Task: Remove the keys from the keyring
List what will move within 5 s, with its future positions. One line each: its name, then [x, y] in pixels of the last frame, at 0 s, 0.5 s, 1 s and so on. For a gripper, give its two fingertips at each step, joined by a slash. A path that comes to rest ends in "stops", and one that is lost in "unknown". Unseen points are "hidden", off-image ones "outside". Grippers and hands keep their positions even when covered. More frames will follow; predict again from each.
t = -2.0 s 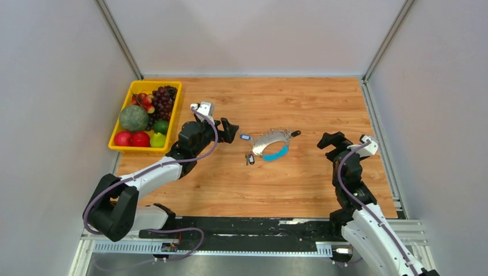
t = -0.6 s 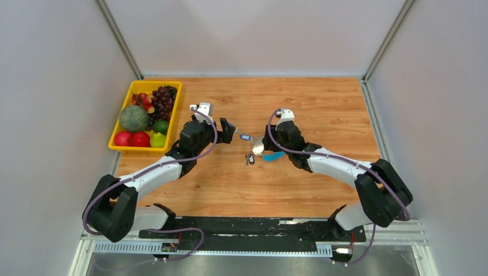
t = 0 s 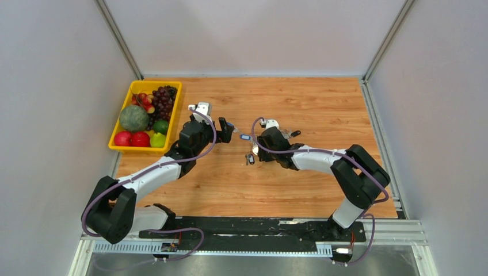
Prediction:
large metal keyring with blue handle: [271, 146] [271, 145] [272, 143] [273, 140] [263, 140] [263, 137] stops
key with blue tag: [246, 138] [247, 138] [250, 139] [252, 140] [234, 129] [232, 127] [232, 127] [232, 127] hidden hidden hidden
key with black and white tag: [250, 159] [251, 158] [254, 153] [257, 148] [253, 142] [254, 140] [252, 136] [252, 132] stops
key with black head: [295, 133] [295, 133] [295, 133] [295, 133] [274, 149] hidden [272, 143] [269, 144] [271, 146] [271, 146] [271, 152]
robot's left gripper: [214, 124]/[233, 127] [220, 126]/[238, 129] [234, 133]/[248, 138] [241, 140]/[254, 145] [243, 136]/[254, 143] [240, 133]/[251, 141] [243, 135]/[250, 142] stops
robot's right gripper: [259, 154]/[264, 153] [260, 150]/[260, 150] [262, 145]/[262, 145] [264, 140]/[264, 140] [263, 125]/[263, 125] [263, 122]/[263, 122] [263, 119]/[263, 119] [265, 116]/[265, 116] [266, 113]/[266, 113] [264, 115]/[264, 115] [262, 117]/[262, 117]

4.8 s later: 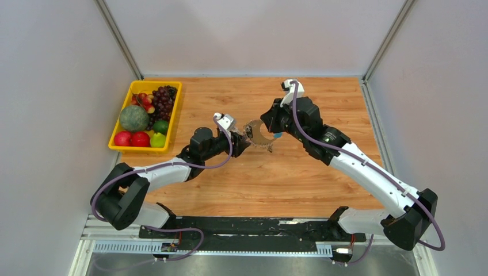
large metal keyring with blue handle: [262, 133] [266, 136] [263, 141] [257, 144] [252, 151] [249, 158] [253, 162] [257, 166] stops
key with black and white tag: [249, 132] [251, 134] [255, 140] [261, 140] hidden hidden hidden hidden hidden hidden hidden
key with black head: [270, 149] [273, 157] [266, 159] hidden hidden [255, 173] [257, 182] [260, 190] [260, 187] stops
robot's left gripper: [242, 137]/[250, 143] [245, 138]/[245, 138] [248, 138]/[248, 138] [250, 140]/[250, 140] [252, 153]/[252, 153] [252, 160]/[252, 160] [250, 157]/[250, 157] [245, 162]/[245, 162] [245, 165]/[245, 165] [245, 166]/[245, 166] [244, 162]/[244, 162]
robot's right gripper: [262, 116]/[262, 116] [265, 119]/[265, 119] [274, 134]/[274, 134] [273, 142]/[285, 136] [263, 153]/[269, 145] [260, 156]/[265, 147] [256, 160]/[261, 149] [256, 159]/[261, 147] [254, 162]/[257, 152] [256, 158]/[256, 156] [257, 154]/[257, 154]

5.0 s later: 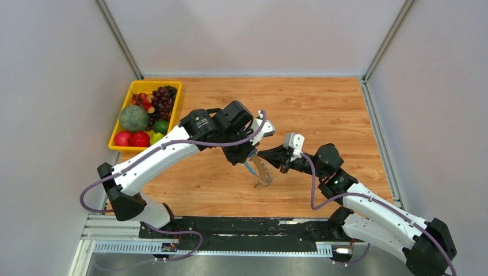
key with black head: [259, 185] [250, 180] [254, 177] [259, 178] [256, 183] [258, 181] [260, 180] [261, 178] [257, 180] [257, 178] [250, 179]
robot's left gripper: [244, 161]/[245, 162] [245, 147]/[252, 159] [239, 138]/[249, 152] [241, 135]/[252, 152] [247, 143]/[256, 158] [244, 143]/[253, 156] [248, 146]/[257, 159] [252, 146]/[258, 155] [256, 147]/[258, 150] [256, 149]/[256, 149] [251, 148]/[251, 148]
robot's right gripper: [257, 153]/[257, 153] [259, 146]/[259, 146] [259, 147]/[259, 147] [259, 147]/[259, 147] [259, 147]/[259, 147] [259, 145]/[259, 145] [260, 144]/[260, 144] [260, 145]/[260, 145] [259, 144]/[259, 144] [264, 143]/[264, 143] [265, 145]/[265, 145]

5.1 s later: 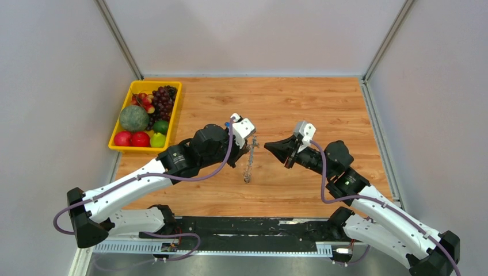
large metal keyring with blue handle: [251, 159] [256, 162] [249, 161] [250, 165] [253, 173] [251, 172] [252, 170] [257, 168] [259, 165] [257, 166] [256, 167]
key with black head: [247, 180] [255, 184] [243, 180] [244, 185] [259, 198] [252, 196] [249, 192] [256, 193] [254, 188] [256, 188] [250, 189]
robot's left gripper: [249, 149]/[249, 149] [252, 149]/[252, 149] [248, 153]/[248, 153] [247, 157]/[247, 157] [248, 162]/[248, 162] [247, 161]/[247, 161] [246, 157]/[246, 157] [249, 160]/[249, 160] [250, 160]/[250, 160] [248, 157]/[248, 157] [248, 156]/[248, 156]
robot's right gripper: [265, 145]/[265, 145] [259, 156]/[264, 144] [257, 159]/[261, 148] [252, 163]/[253, 155] [252, 163]/[253, 154] [249, 161]/[249, 161] [255, 155]/[255, 155] stops

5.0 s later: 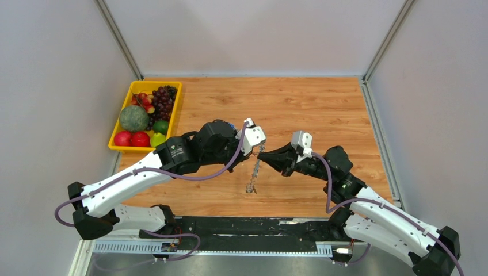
large metal keyring with blue handle: [256, 168] [253, 163] [258, 165] [255, 166] [248, 166] [241, 166] [246, 165] [245, 170] [244, 172] [244, 164] [248, 158]
key with black head: [251, 190] [244, 182] [253, 186] [255, 187] [243, 185] [230, 183] [235, 181] [240, 194] [240, 195] [233, 181] [234, 174]
robot's left gripper: [248, 156]/[248, 156] [247, 153]/[247, 153] [248, 153]/[248, 153] [247, 152]/[247, 152] [242, 151]/[242, 151] [239, 151]/[239, 151] [240, 150]/[240, 150] [244, 152]/[244, 152] [245, 157]/[245, 157] [243, 154]/[243, 154] [242, 148]/[242, 148]
robot's right gripper: [258, 155]/[258, 155] [256, 151]/[256, 151] [256, 151]/[256, 151] [252, 154]/[252, 154] [248, 155]/[248, 155] [245, 158]/[245, 158] [247, 159]/[247, 159] [246, 162]/[246, 162] [242, 166]/[242, 166] [244, 168]/[244, 167] [252, 168]/[254, 162]

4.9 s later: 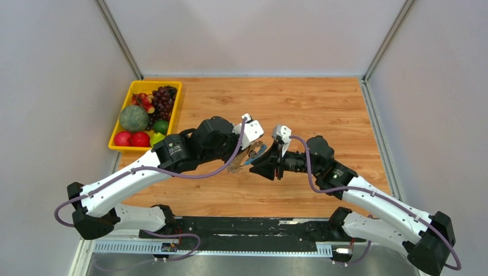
large metal keyring with blue handle: [248, 157] [247, 161] [248, 161] [248, 162] [250, 162] [254, 164] [254, 166] [251, 167] [247, 170] [250, 173] [256, 176]
key with black head: [233, 171] [237, 180] [239, 178] [240, 181] [244, 182] [249, 187] [246, 189] [244, 187] [243, 188] [249, 192] [257, 198]
robot's left gripper: [242, 146]/[242, 146] [242, 150]/[242, 150] [244, 150]/[244, 150] [246, 152]/[246, 152] [248, 154]/[248, 154] [246, 153]/[246, 153] [247, 154]/[247, 154] [247, 157]/[247, 157] [244, 160]/[244, 160] [243, 160]/[243, 160] [246, 163]/[246, 163]
robot's right gripper: [249, 169]/[251, 164] [259, 168]/[263, 157] [251, 168]/[255, 156] [249, 161]/[254, 150] [249, 158]/[252, 151] [252, 156]/[252, 156] [253, 160]/[253, 160] [249, 162]/[249, 162] [246, 163]/[246, 163] [247, 163]/[247, 163] [256, 169]/[256, 169]

